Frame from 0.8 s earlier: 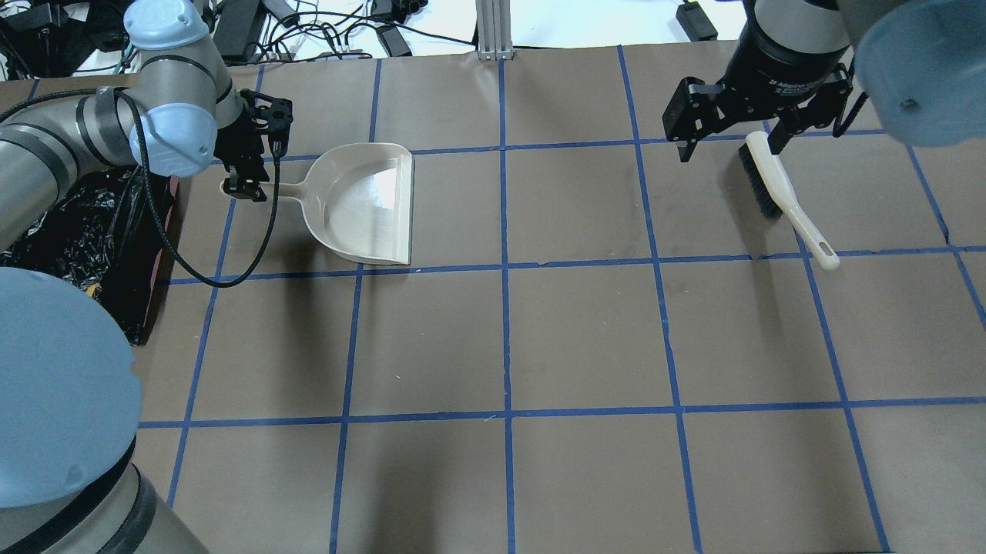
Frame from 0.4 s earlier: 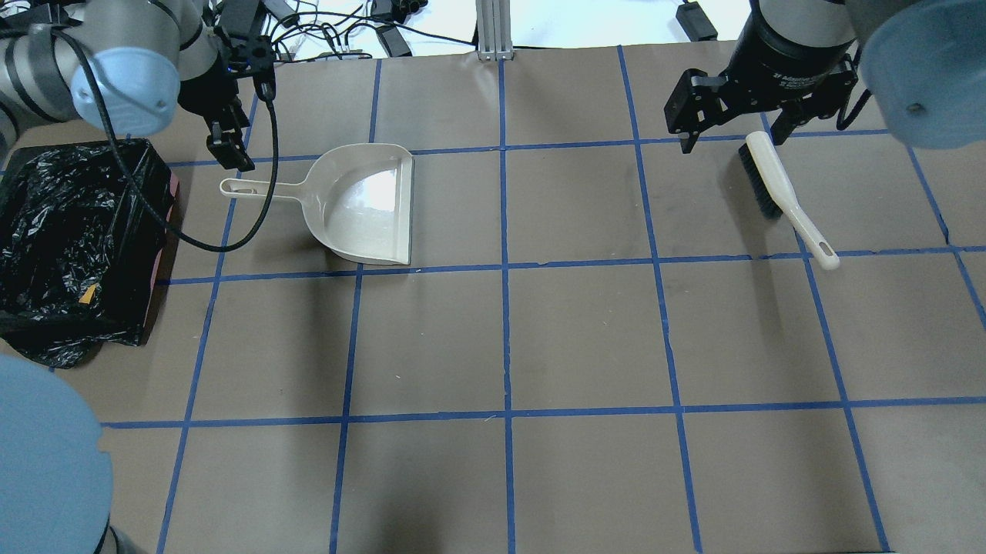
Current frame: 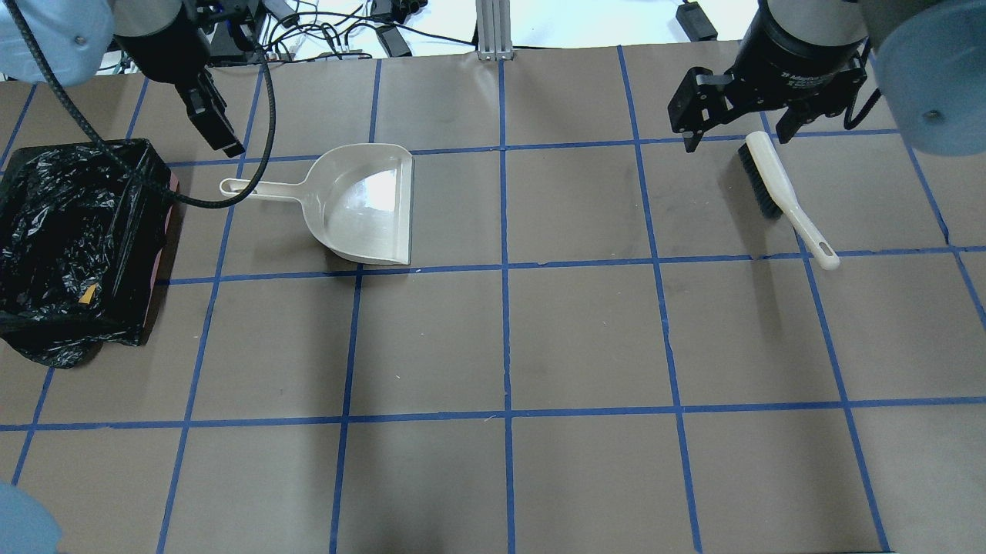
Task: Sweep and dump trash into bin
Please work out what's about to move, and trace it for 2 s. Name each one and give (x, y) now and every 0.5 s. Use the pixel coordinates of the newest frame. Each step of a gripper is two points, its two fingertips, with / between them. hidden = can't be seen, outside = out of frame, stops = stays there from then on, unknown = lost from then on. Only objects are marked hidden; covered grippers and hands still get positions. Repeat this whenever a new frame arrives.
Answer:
robot's left gripper: (223, 114)/(239, 154) (243, 113)/(291, 148) (247, 140)/(315, 150) (218, 158)/(294, 164) (204, 162)/(283, 167)

